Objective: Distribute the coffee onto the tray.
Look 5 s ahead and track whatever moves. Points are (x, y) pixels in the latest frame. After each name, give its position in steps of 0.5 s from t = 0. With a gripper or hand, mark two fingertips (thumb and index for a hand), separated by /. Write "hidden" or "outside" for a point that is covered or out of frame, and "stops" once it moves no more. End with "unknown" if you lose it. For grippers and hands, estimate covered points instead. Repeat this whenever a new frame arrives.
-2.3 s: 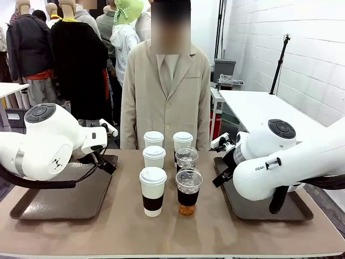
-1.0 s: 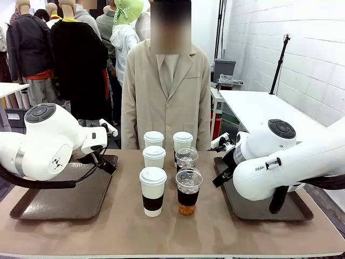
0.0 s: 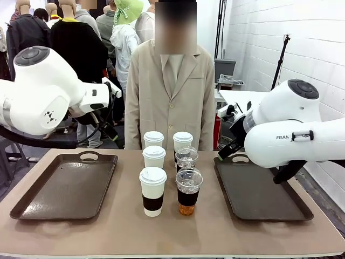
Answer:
white lidded coffee cup: (153, 192) (153, 192) (153, 192) (153, 192) (153, 192) (153, 192) (153, 192) (153, 192) (146, 180) (137, 165) (127, 149)
human hand: outside outside outside outside outside outside outside (167, 169)/(158, 180) (158, 158)/(149, 168) (147, 143)/(136, 152) (136, 128)/(123, 134)
robot's left gripper: (115, 138)/(99, 125) (111, 136)/(95, 123) (109, 132)/(94, 122) (107, 129)/(94, 119) (105, 126)/(93, 117) stops
robot's right gripper: (237, 147)/(220, 157) (236, 142)/(219, 152) (241, 131)/(227, 138) (247, 129)/(236, 135) (251, 133)/(242, 137) (252, 132)/(242, 137) (250, 133)/(242, 140) (243, 145)/(240, 156) (239, 156)/(241, 171) (240, 160)/(243, 174) (240, 160)/(243, 175)

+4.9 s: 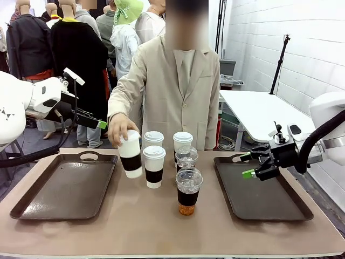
white lidded coffee cup: (130, 154) (110, 138) (79, 144) (60, 153) (53, 158) (46, 163) stops
human hand: (139, 132)/(126, 140) (120, 121)/(104, 123) (89, 129)/(67, 129) (70, 136)/(45, 136) (64, 138)/(35, 136) (57, 140)/(25, 135) (114, 141)/(99, 141) (147, 144)/(145, 149) (148, 144)/(145, 150) (150, 147)/(147, 153) (152, 148)/(149, 153)
robot's right gripper: (241, 160)/(243, 175) (232, 167)/(235, 181) (220, 173)/(224, 188) (219, 175)/(223, 189) (217, 175)/(222, 190) (209, 180)/(213, 194) (203, 181)/(206, 195) (197, 185)/(200, 200) (193, 185)/(195, 199) (188, 186)/(191, 200) (186, 187)/(188, 201)

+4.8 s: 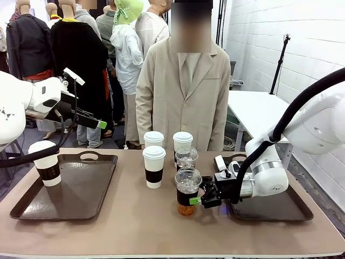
white lidded coffee cup: (154, 149) (154, 149) (154, 149) (152, 146) (150, 144) (143, 141) (118, 137) (92, 136) (69, 146) (57, 152) (57, 152)
clear iced coffee cup: (188, 190) (188, 190) (187, 190) (207, 180) (227, 169) (244, 161) (243, 159) (243, 158) (243, 155) stops
human hand: (151, 151)/(149, 157) (152, 144)/(149, 148) (161, 127)/(145, 128) (159, 126)/(143, 128) (157, 125)/(142, 129) (150, 124)/(136, 128) (126, 121)/(110, 121) (102, 122)/(84, 117) (78, 135)/(57, 130) (67, 142)/(44, 136) (67, 142)/(43, 135)
robot's right gripper: (186, 187)/(189, 201) (183, 187)/(186, 201) (181, 189)/(184, 199) (184, 187)/(186, 196) (215, 176)/(218, 184) (238, 161)/(241, 167) (238, 159)/(240, 165) (237, 160)/(239, 165) (238, 156)/(239, 161) stops

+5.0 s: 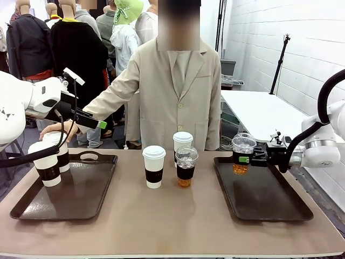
white lidded coffee cup: (154, 166) (154, 166) (154, 166) (154, 166) (154, 166) (154, 166) (154, 166) (149, 159) (126, 143) (105, 151) (84, 158)
clear iced coffee cup: (243, 153) (240, 155) (237, 155) (236, 156) stops
human hand: (67, 142)/(43, 135) (95, 119)/(80, 110) (163, 140)/(158, 142) (165, 139)/(162, 143) (163, 143)/(160, 147) (161, 133)/(151, 135) (168, 144)/(150, 148) (159, 141)/(145, 146) (137, 128)/(118, 134) (117, 137)/(95, 138) (97, 147)/(73, 143)
robot's right gripper: (238, 154)/(239, 159) (236, 156)/(237, 161) (233, 156)/(233, 161) (231, 157)/(232, 162) (234, 157)/(236, 163) (239, 159)/(241, 164) (249, 163)/(251, 168) (250, 165)/(251, 170) (250, 165)/(251, 170) (247, 169)/(248, 173) (238, 173)/(239, 180)

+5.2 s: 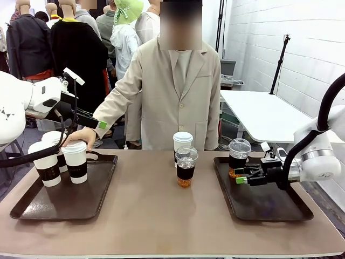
white lidded coffee cup: (182, 150) (182, 150) (182, 150) (182, 150) (182, 150) (182, 150) (182, 150) (182, 150) (182, 150) (183, 148) (177, 139)
human hand: (89, 151)/(64, 145) (117, 140)/(98, 137) (153, 149)/(148, 151) (149, 151)/(145, 156) (146, 149)/(143, 154) (144, 147)/(140, 151) (149, 137)/(144, 143) (173, 126)/(165, 137) (193, 132)/(184, 142) (192, 137)/(184, 142) (185, 128)/(177, 133)
robot's right gripper: (234, 173)/(236, 180) (233, 173)/(235, 182) (233, 173)/(235, 182) (229, 172)/(230, 181) (218, 166)/(220, 176) (212, 166)/(213, 176) (207, 170)/(208, 180) (204, 171)/(204, 180) (206, 173)/(206, 182) stops

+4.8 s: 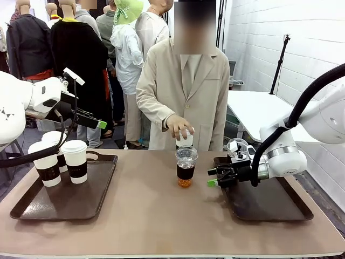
white lidded coffee cup: (184, 144) (165, 132) (119, 132) (98, 141) (94, 145) (91, 148) stops
human hand: (193, 133)/(185, 139) (172, 120)/(163, 125) (129, 116)/(118, 121) (109, 133)/(94, 132) (118, 129)/(103, 128) (127, 124)/(113, 125) (135, 132)/(125, 135) (144, 144)/(137, 149) (150, 153)/(146, 159) (146, 153)/(143, 159) (143, 152)/(139, 158)
robot's right gripper: (208, 174)/(208, 183) (206, 174)/(205, 183) (204, 172)/(200, 180) (203, 172)/(198, 181) (199, 173)/(194, 182) (198, 171)/(192, 180) (196, 168)/(190, 178) (194, 167)/(188, 176) (191, 166)/(185, 175) (188, 165)/(182, 175) (186, 166)/(182, 174)

